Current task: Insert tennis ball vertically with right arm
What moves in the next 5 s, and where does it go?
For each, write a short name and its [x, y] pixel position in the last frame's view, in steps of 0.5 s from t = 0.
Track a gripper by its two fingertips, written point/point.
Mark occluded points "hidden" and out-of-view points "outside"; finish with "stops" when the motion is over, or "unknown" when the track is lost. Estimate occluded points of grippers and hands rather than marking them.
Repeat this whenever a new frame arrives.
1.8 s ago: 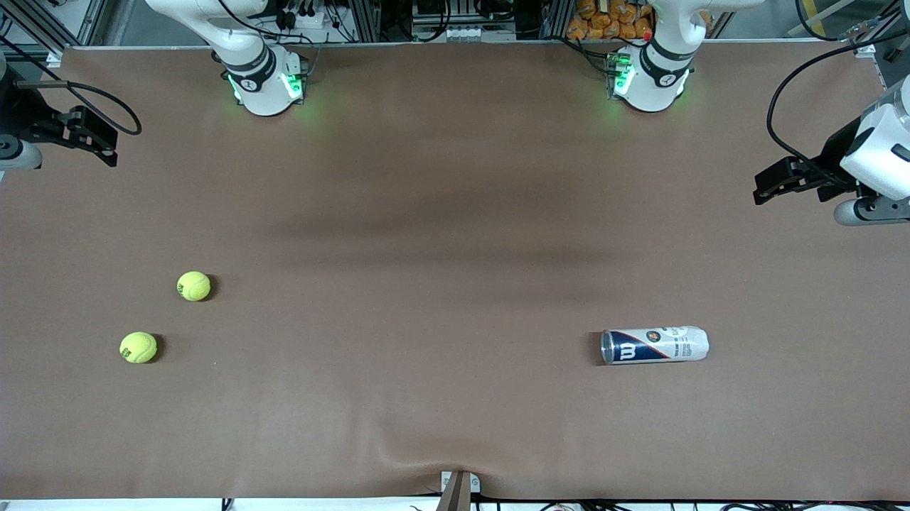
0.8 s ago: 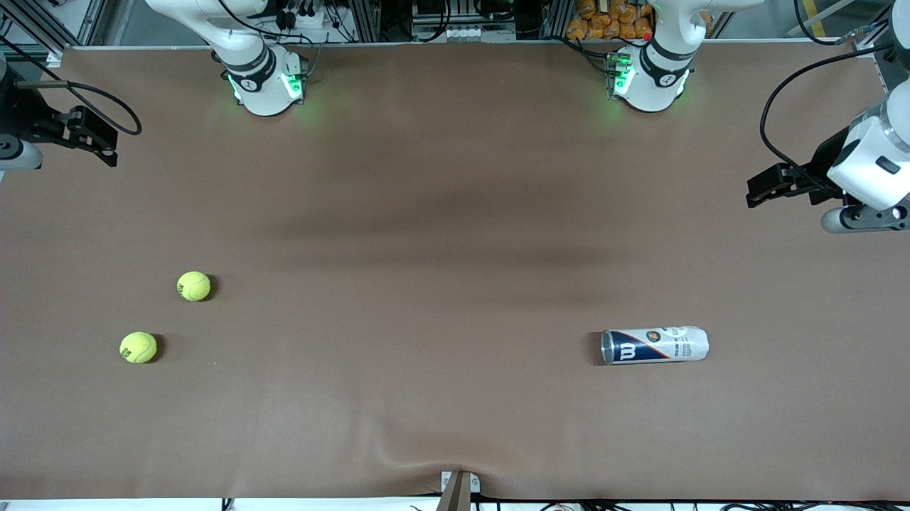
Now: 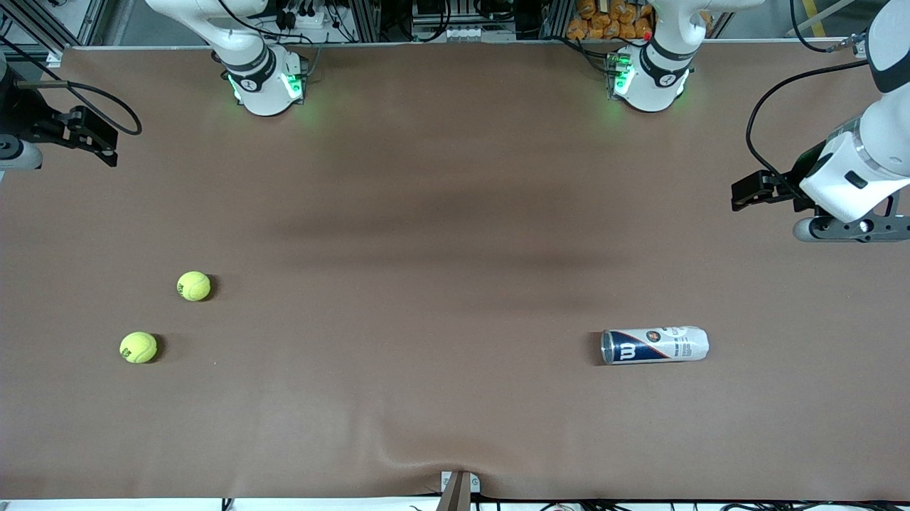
robot's left gripper: [735, 207]/[792, 207] [723, 220]/[779, 225] [710, 244]/[761, 260] [694, 279]/[734, 310] [680, 302]/[705, 340] [667, 313]/[686, 352] [664, 322]/[679, 360] [660, 329]/[673, 366] [656, 330]/[668, 368] [657, 335]/[667, 365] [653, 337]/[661, 366]
robot's right gripper: [43, 164]/[113, 161] [43, 164]/[113, 161] [43, 164]/[113, 161] [43, 164]/[112, 161] [47, 162]/[115, 159] [47, 162]/[116, 159] [20, 184]/[86, 180] [21, 238]/[74, 232] [80, 258]/[127, 253] [129, 260]/[169, 257] [153, 276]/[190, 273]

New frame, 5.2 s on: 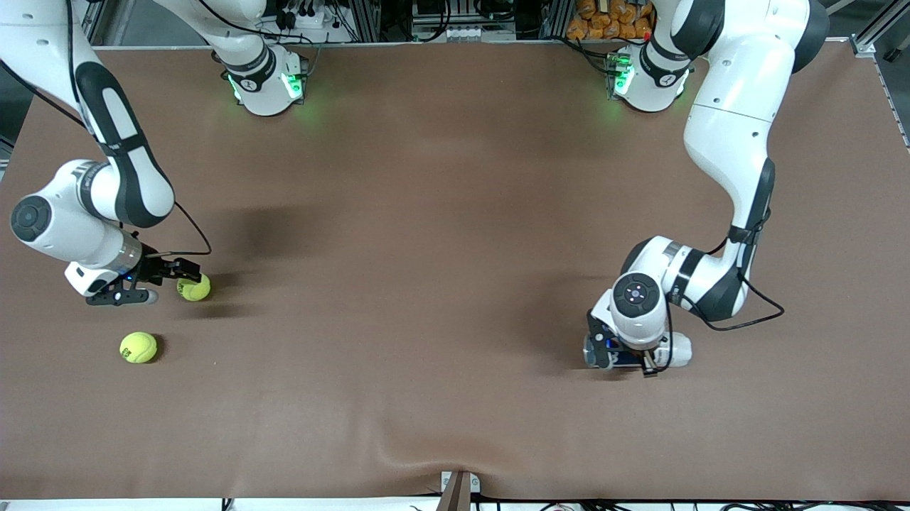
white and blue tennis ball can: [638, 351] [585, 341] [520, 319] [474, 306] [428, 293] [399, 280] [376, 267] [371, 258] [367, 249] stops
yellow tennis ball: [193, 285] [193, 285] [193, 285] [172, 276] [150, 265] [123, 241] [95, 211] [91, 212] [87, 214] [156, 215] [233, 215]
robot's left gripper: [639, 338]/[647, 367] [587, 329]/[595, 359] [524, 304]/[533, 337] [473, 281]/[483, 314] [424, 277]/[437, 311] [373, 263]/[387, 293] [368, 263]/[384, 291] [359, 250]/[376, 276] [356, 246]/[374, 270] stops
robot's right gripper: [161, 281]/[198, 278] [176, 284]/[210, 282] [181, 289]/[215, 287] [182, 293]/[206, 292] [150, 279]/[178, 276] [113, 227]/[145, 223] [88, 214]/[123, 209] [87, 215]/[122, 211] [79, 217]/[115, 214] [134, 214]/[169, 215] [230, 215]/[262, 222]

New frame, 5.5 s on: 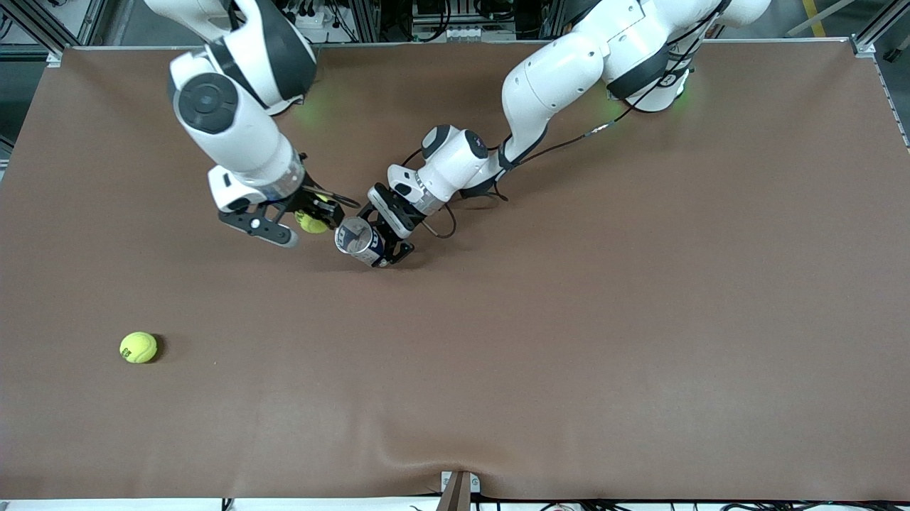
yellow tennis ball: [316, 216] [334, 229] [346, 236] [353, 238] stops
robot's right gripper: [303, 214]/[331, 224] [330, 231]/[357, 242] [335, 231]/[361, 242] [337, 229]/[369, 241] [333, 227]/[371, 243] [248, 238]/[292, 249] [122, 258]/[172, 259] [84, 298]/[132, 294] [102, 326]/[146, 321] [114, 338]/[156, 333] [105, 344]/[147, 339]

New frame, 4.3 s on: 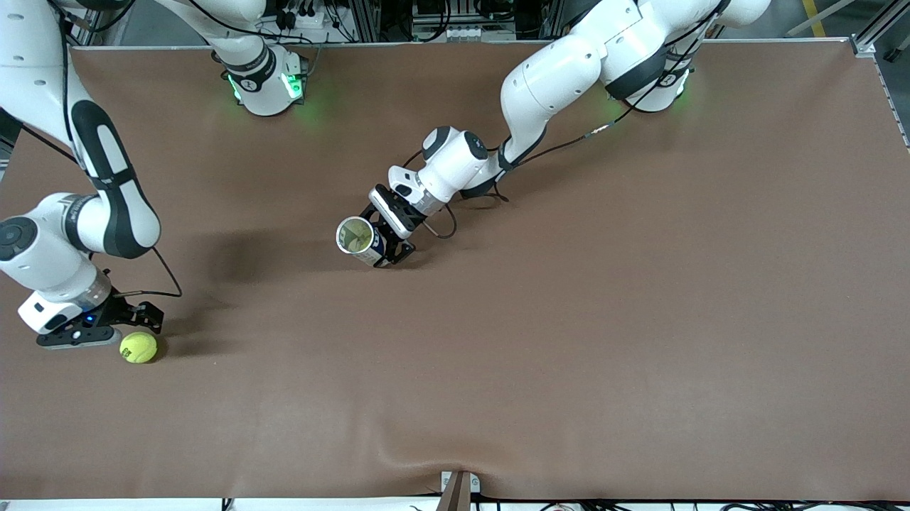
yellow tennis ball: [138, 348] [138, 348] [138, 348] [138, 348] [138, 353] [126, 328] [110, 303] [133, 294] [212, 263] [287, 236] [324, 233]
robot's right gripper: [112, 335]/[155, 330] [103, 343]/[146, 338] [109, 346]/[151, 341] [115, 352]/[156, 347] [123, 356]/[152, 352] [116, 337]/[146, 332] [95, 302]/[128, 296] [113, 298]/[145, 295] [202, 264]/[234, 269] [279, 227]/[309, 237] [316, 228]/[344, 238]

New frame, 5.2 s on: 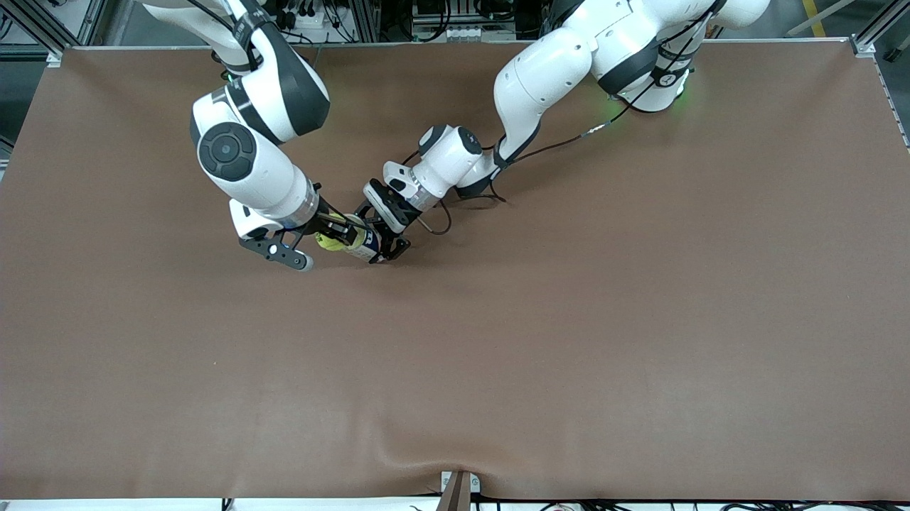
yellow tennis ball: [333, 234] [342, 236] [349, 240] [351, 239] [352, 238] [351, 238] [352, 237] [357, 233] [361, 230] stops
robot's left gripper: [351, 237]/[369, 262] [351, 237]/[369, 262] [351, 237]/[369, 262] [351, 237]/[370, 263] [348, 236]/[368, 264] [345, 236]/[365, 263] [347, 235]/[367, 263] [354, 234]/[374, 261] [358, 233]/[378, 260] [363, 236]/[384, 263] [367, 232]/[389, 260]
robot's right gripper: [320, 228]/[347, 239] [328, 226]/[356, 236] [325, 221]/[364, 235] [315, 222]/[354, 237] [217, 207]/[265, 219] [66, 200]/[125, 203] [10, 178]/[73, 181] [34, 166]/[94, 167] [31, 177]/[93, 179] stops

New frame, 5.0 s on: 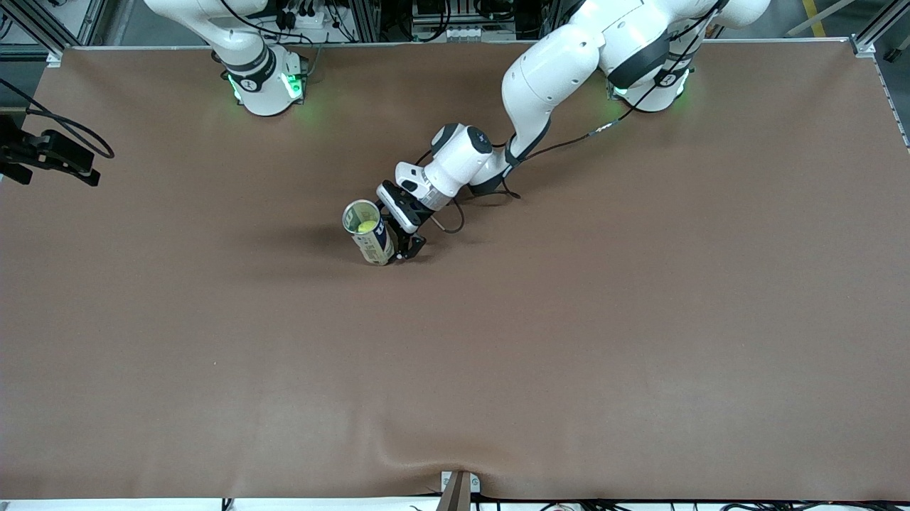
robot's left gripper: [367, 232]/[389, 260] [368, 227]/[389, 255] [373, 224]/[394, 252] [383, 222]/[405, 251] [392, 219]/[415, 249] [420, 209]/[448, 237] [506, 242]/[542, 262] [616, 254]/[659, 267] [700, 238]/[750, 245] [743, 198]/[800, 201] [768, 194]/[827, 195]
robot's right gripper: [33, 179]/[95, 180] [34, 179]/[97, 180] [34, 179]/[97, 180] [35, 178]/[97, 179] [35, 178]/[97, 179] [35, 178]/[98, 179] [28, 178]/[91, 180] [7, 185]/[72, 189] stops

